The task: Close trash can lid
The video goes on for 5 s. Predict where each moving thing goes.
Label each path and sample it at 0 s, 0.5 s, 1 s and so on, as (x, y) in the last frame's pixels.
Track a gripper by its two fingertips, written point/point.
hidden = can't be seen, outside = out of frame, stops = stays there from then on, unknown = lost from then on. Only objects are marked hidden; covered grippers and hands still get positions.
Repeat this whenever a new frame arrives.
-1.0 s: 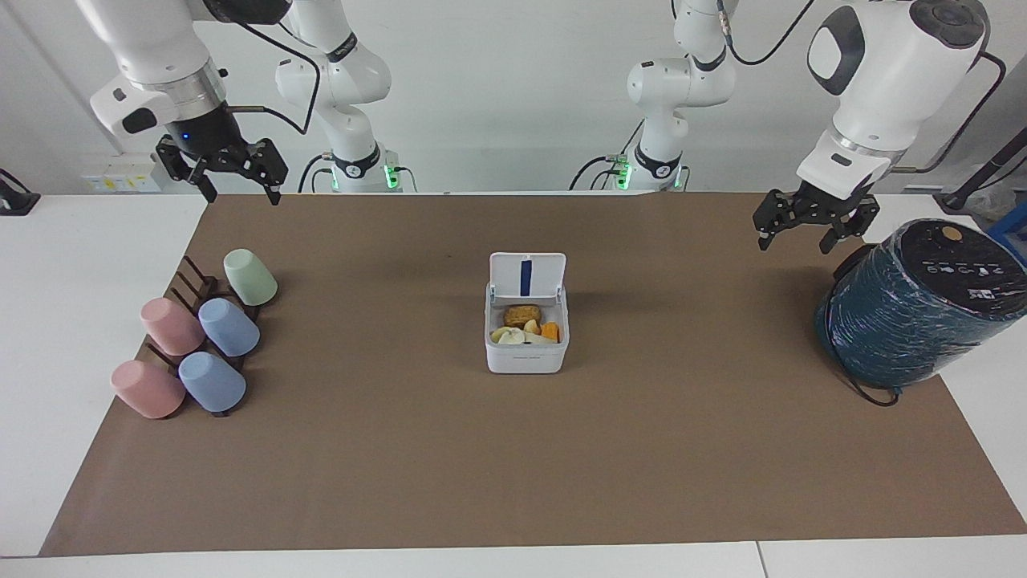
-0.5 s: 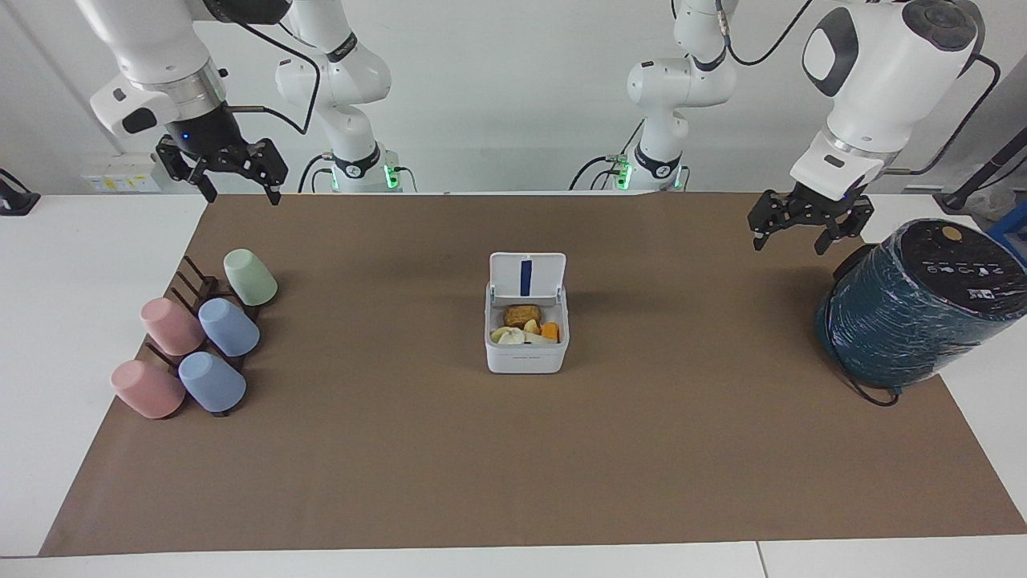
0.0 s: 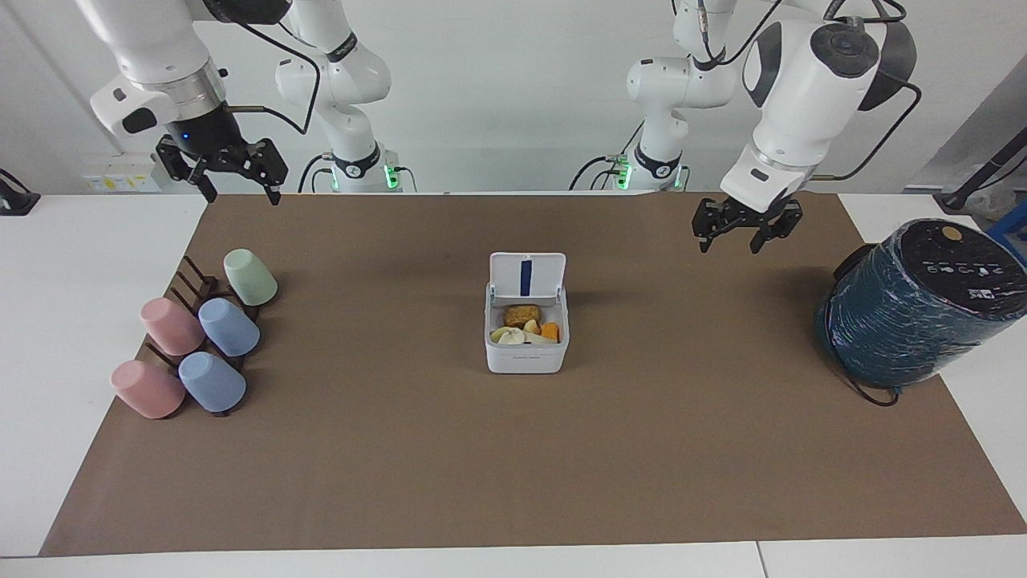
white trash can lid: (526, 275) (526, 275) (526, 275) (526, 275) (526, 275) (526, 282) (526, 291) (526, 305) stops
robot's left gripper: (706, 248)/(755, 248) (674, 235)/(677, 235) (614, 230)/(615, 230) (570, 228)/(570, 228) (540, 242)/(541, 242) (529, 269)/(530, 269) (531, 292)/(532, 292) (527, 306)/(528, 306) (522, 322)/(523, 322) (522, 325)/(522, 325) (535, 331)/(535, 331)

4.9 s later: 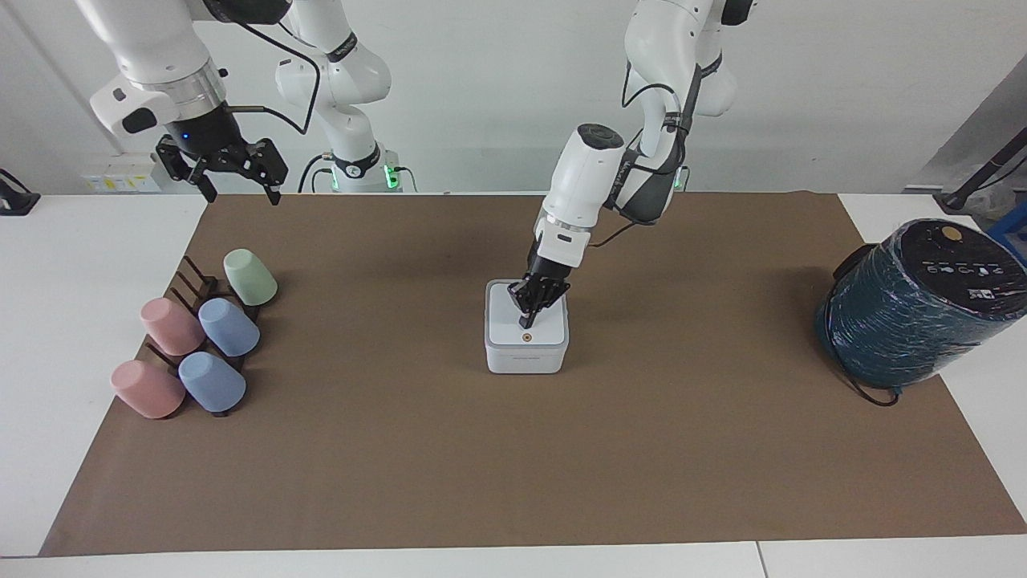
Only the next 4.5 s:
robot's left gripper: (526, 327)/(526, 327) (573, 337)/(574, 337) (661, 320)/(661, 320) (725, 288)/(726, 288) (763, 249)/(764, 249) (775, 235)/(780, 236) (752, 237)/(804, 244) (753, 239)/(813, 246) stops

